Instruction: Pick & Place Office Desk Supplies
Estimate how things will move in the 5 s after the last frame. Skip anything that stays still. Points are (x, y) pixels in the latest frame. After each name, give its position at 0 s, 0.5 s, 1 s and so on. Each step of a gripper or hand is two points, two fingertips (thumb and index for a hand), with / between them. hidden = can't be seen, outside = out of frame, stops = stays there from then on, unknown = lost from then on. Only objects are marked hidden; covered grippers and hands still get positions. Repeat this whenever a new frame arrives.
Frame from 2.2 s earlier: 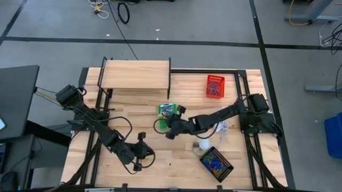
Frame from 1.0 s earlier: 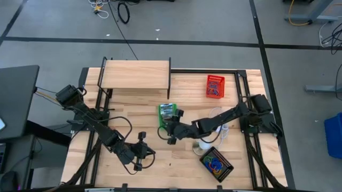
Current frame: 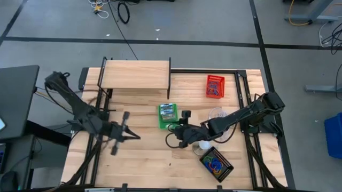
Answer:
green basket of battery packs: (168, 116) (168, 116) (168, 116) (168, 116) (167, 118) (165, 118) (160, 110) (155, 90) (150, 76) (148, 72) (148, 71)
robot's left gripper: (142, 138)/(141, 139) (138, 134)/(138, 135) (133, 123)/(133, 123) (129, 112)/(129, 113) (129, 112)/(129, 112) (129, 112)/(129, 112) (129, 112)/(129, 112) (128, 109)/(128, 110) stops
robot's right gripper: (171, 129)/(171, 122) (179, 129)/(178, 123) (178, 128)/(176, 122) (175, 130)/(173, 125) (172, 130)/(171, 127) (172, 133)/(172, 132) (166, 127)/(166, 127) (162, 102)/(162, 102) (152, 87)/(152, 87) (153, 82)/(153, 82) (154, 83)/(153, 82)

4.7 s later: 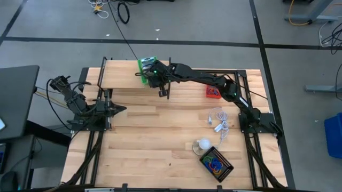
green basket of battery packs: (149, 70) (148, 71) (148, 72) (148, 72) (148, 73) (148, 73) (148, 73) (146, 73) (141, 73) (140, 73) (137, 74)
robot's right gripper: (154, 82)/(154, 82) (153, 84)/(153, 83) (154, 85)/(152, 80) (151, 88)/(149, 82) (158, 76)/(158, 76) (164, 68)/(164, 68) (160, 73)/(160, 73) (156, 75)/(156, 75) (152, 76)/(152, 76) (151, 75)/(151, 75) (155, 76)/(155, 76)

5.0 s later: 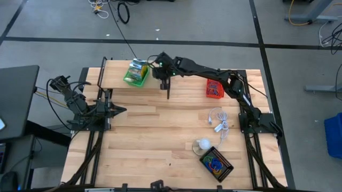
red basket of rubber bands: (215, 86) (215, 86) (215, 86) (215, 86) (216, 86) (216, 84) (215, 81) (210, 75) (196, 72) (185, 71) (176, 70)
robot's right gripper: (155, 76)/(155, 76) (174, 79)/(174, 79) (200, 86)/(200, 84) (212, 93)/(212, 87) (211, 97)/(211, 92) (213, 93)/(213, 93) (213, 93)/(213, 93) (207, 88)/(207, 88) (193, 87)/(193, 87) (185, 88)/(185, 88) (180, 85)/(180, 85)

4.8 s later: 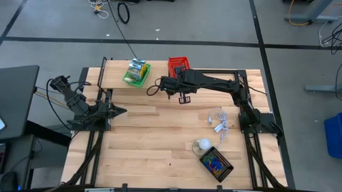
red basket of rubber bands: (180, 69) (171, 71) (162, 72) (159, 72) (159, 72) (159, 72) (161, 73) (163, 75) stops
robot's left gripper: (127, 110)/(127, 111) (127, 110)/(127, 110) (127, 110)/(127, 110) (127, 110)/(127, 111) (127, 110)/(127, 111) (127, 110)/(127, 111) (127, 110)/(127, 111) (127, 110)/(127, 111) (127, 108)/(127, 109) (128, 105)/(128, 105) (136, 108)/(136, 108)
robot's right gripper: (181, 85)/(181, 84) (171, 86)/(171, 86) (162, 86)/(162, 86) (163, 89)/(163, 89) (164, 87)/(164, 86) (163, 85)/(162, 84) (160, 85)/(160, 84) (161, 87)/(159, 82) (155, 83)/(154, 80) (155, 79)/(155, 79) (172, 78)/(172, 78)

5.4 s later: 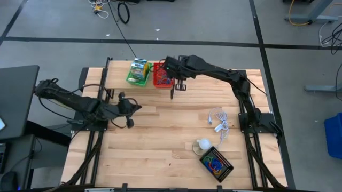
green basket of battery packs: (139, 73) (135, 73) (131, 72) (128, 72) (125, 71) (122, 71) (121, 71) (119, 71) (117, 71) stops
red basket of rubber bands: (163, 75) (157, 75) (152, 75) (147, 74) (143, 74) (141, 74) (139, 74) (138, 74) (136, 74) stops
human hand: outside outside outside (170, 191)/(168, 189) (167, 191)/(164, 186) (164, 191)/(161, 186) (162, 191)/(159, 187) (162, 190)/(158, 185) (162, 189)/(157, 182) (161, 188)/(157, 180) outside
robot's left gripper: (142, 106)/(142, 106) (142, 110)/(142, 110) (143, 111)/(143, 111) (143, 111)/(143, 111) (143, 111)/(143, 111) (143, 110)/(143, 111) (143, 110)/(143, 111) (143, 110)/(143, 111) (143, 110)/(143, 111) (143, 111)/(143, 111) (143, 113)/(143, 113)
robot's right gripper: (179, 76)/(179, 76) (168, 74)/(168, 74) (164, 75)/(164, 75) (158, 76)/(158, 76) (155, 73)/(155, 73) (151, 74)/(151, 74) (151, 75)/(151, 75) (150, 73)/(150, 73) (146, 71)/(146, 71) (149, 69)/(149, 69) (181, 103)/(181, 103)

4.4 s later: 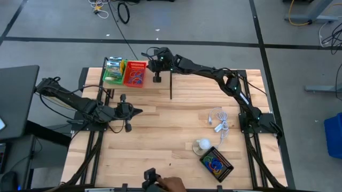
black basket of colored bands: (216, 164) (216, 164) (216, 164) (216, 164) (216, 164) (218, 165) (224, 165) (230, 166) stops
robot's left gripper: (143, 110)/(143, 111) (143, 113)/(143, 113) (143, 113)/(143, 113) (143, 116)/(143, 116) (143, 116)/(143, 116) (143, 118)/(143, 118) (143, 119)/(143, 119) (143, 119)/(143, 119) (143, 121)/(143, 122) stops
robot's right gripper: (146, 67)/(146, 67) (172, 92)/(172, 92) (195, 149)/(195, 149) (207, 177)/(207, 172) (208, 183)/(208, 175) (201, 171)/(203, 165) (207, 169)/(209, 163) (207, 171)/(210, 165) (216, 172)/(220, 166) (207, 182)/(211, 175) (210, 179)/(213, 173)

